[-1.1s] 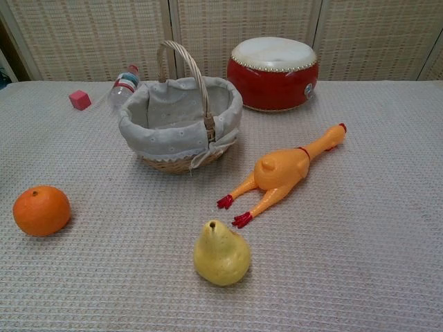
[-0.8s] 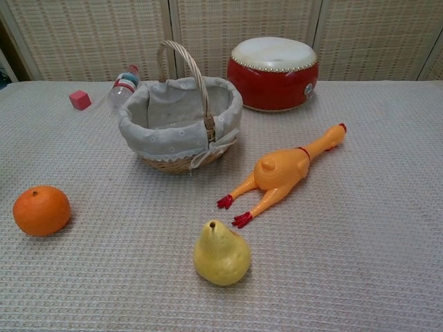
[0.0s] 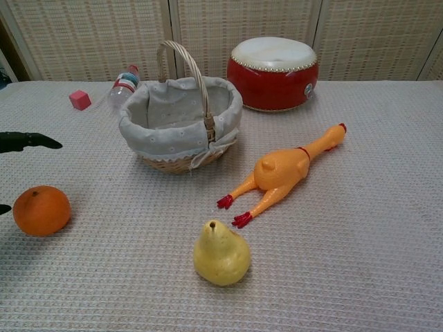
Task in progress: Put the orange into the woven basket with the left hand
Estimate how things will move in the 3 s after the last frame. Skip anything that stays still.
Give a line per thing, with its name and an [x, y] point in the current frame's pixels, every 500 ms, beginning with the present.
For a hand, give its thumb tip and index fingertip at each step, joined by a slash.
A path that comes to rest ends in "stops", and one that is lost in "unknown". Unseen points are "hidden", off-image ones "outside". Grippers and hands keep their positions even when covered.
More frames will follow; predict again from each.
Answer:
orange: [42, 210] [42, 210] [46, 202] [42, 147] [89, 73] [155, 77] [179, 111]
left robot hand: [10, 208]/[61, 146] [33, 223]/[82, 169] [33, 222]/[76, 181] [36, 163]/[67, 128] [88, 87]/[110, 53] [155, 89]/[174, 59] [149, 95]/[168, 55]

